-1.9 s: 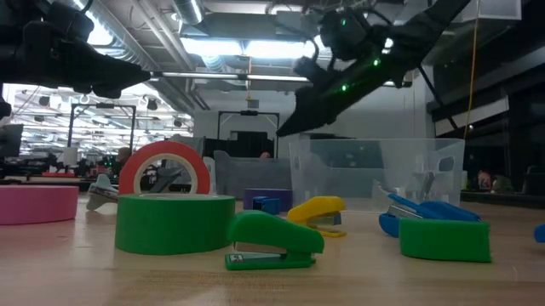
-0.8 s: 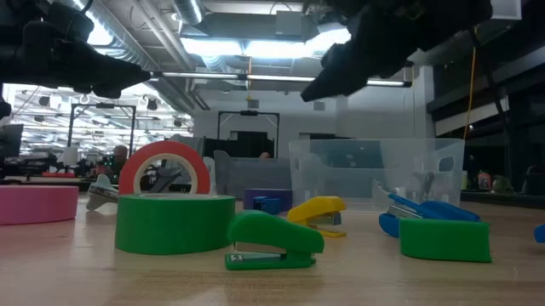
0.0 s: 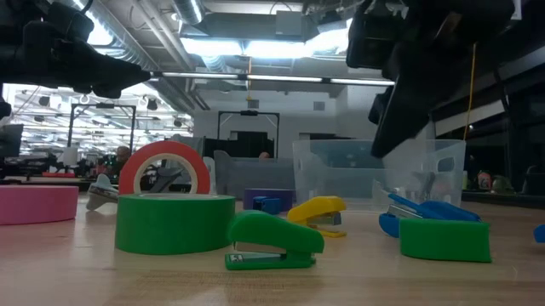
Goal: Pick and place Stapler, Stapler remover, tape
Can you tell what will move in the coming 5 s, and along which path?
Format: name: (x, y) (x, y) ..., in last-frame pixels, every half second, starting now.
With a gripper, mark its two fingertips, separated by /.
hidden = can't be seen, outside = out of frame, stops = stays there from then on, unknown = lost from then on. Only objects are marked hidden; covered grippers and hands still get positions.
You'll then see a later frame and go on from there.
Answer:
small blue stapler: (449, 217) (449, 217) (449, 217) (449, 217) (449, 217) (449, 217) (449, 217) (449, 217) (445, 216) (422, 185) (380, 122)
robot's right gripper: (377, 133)/(369, 149) (377, 131)/(367, 147) (374, 142)/(375, 157) (391, 117)/(391, 130) (424, 137)/(421, 148) (430, 184)/(427, 188) (433, 190)/(427, 193) (427, 218)/(425, 214) (426, 218)/(427, 216) (398, 178)/(399, 179) (364, 118)/(367, 120)

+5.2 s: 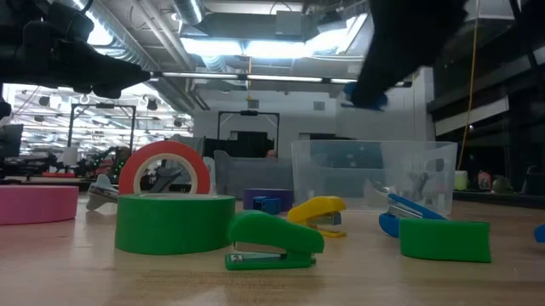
small blue stapler: (364, 96) (305, 80) (302, 98) (299, 115) (297, 134) (297, 151) hidden hidden hidden hidden hidden
clear plastic bin: (374, 177) (374, 177) (374, 177) (374, 177) (374, 177) (374, 177) (374, 177) (374, 177) (376, 176) (386, 174) (393, 170)
blue stapler with metal front: (414, 218) (414, 218) (414, 218) (414, 218) (414, 218) (414, 218) (414, 218) (414, 218) (414, 218) (427, 219) (489, 227)
robot's right gripper: (344, 94)/(347, 96) (289, 79)/(294, 81) (267, 79)/(273, 81) (276, 95)/(282, 98) (288, 142)/(294, 144) (283, 149)/(292, 152) (283, 139)/(296, 144) (296, 138)/(298, 139) (337, 130)/(338, 131) (396, 113)/(401, 115) (413, 111)/(416, 113)

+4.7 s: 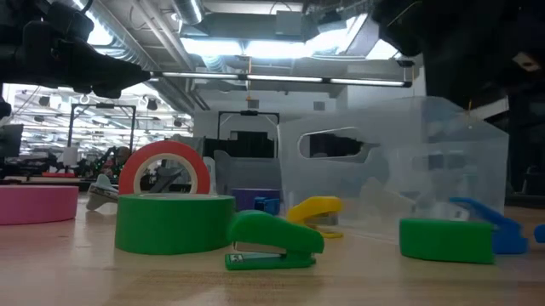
robot's right gripper: (425, 109)/(429, 111) (405, 64)/(407, 67) (407, 25)/(404, 32) (374, 132)/(375, 133) (353, 147)/(355, 146) (351, 113)/(353, 114) (449, 67)/(452, 68) outside outside outside outside

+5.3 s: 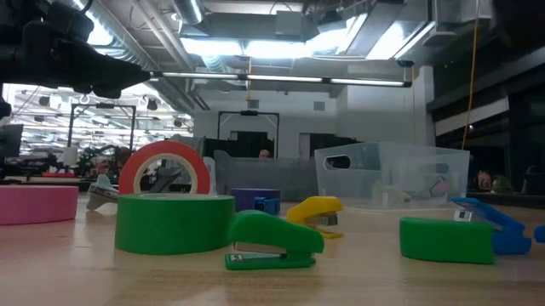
rounded blue stapler: (542, 234) (542, 234) (543, 232) (527, 229) (456, 197) (345, 120) (301, 92) (286, 84) (285, 120) hidden hidden
robot's right gripper: outside outside outside (520, 230)/(534, 233) (432, 202)/(444, 205) (318, 107)/(327, 110) (292, 86)/(300, 89) (272, 91)/(282, 95) (274, 123)/(283, 127) (275, 154)/(284, 156) (269, 148)/(284, 153)

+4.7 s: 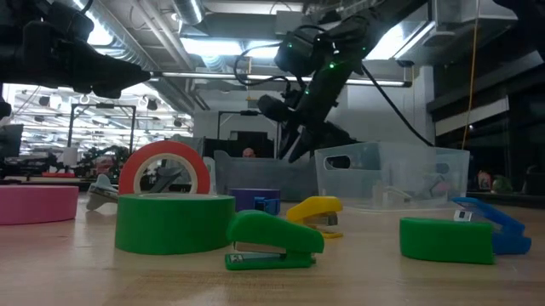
robot's right gripper: (275, 154)/(285, 157) (265, 139)/(284, 147) (270, 119)/(290, 126) (276, 108)/(289, 115) (311, 79)/(321, 87) (469, 28)/(461, 46) outside outside outside/(470, 166) (512, 228)/(429, 199) (455, 218)/(417, 207)

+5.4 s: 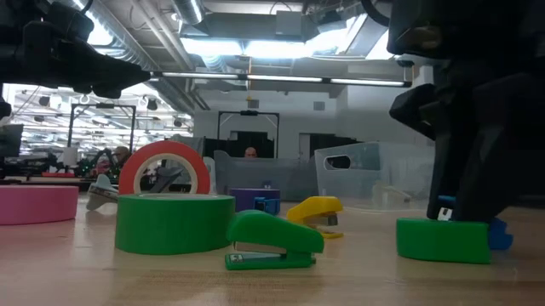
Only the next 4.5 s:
blue stapler with metal front: (475, 224) (423, 216) (367, 208) (321, 126) (276, 71) (277, 98) (277, 125) (283, 160) hidden hidden
robot's right gripper: (440, 213)/(427, 210) (390, 206)/(386, 205) (337, 193)/(339, 194) (300, 106)/(304, 112) (259, 58)/(264, 64) (242, 54)/(248, 59) (264, 117)/(271, 118) (273, 158)/(280, 159) (269, 156)/(283, 157) (264, 128)/(283, 131)

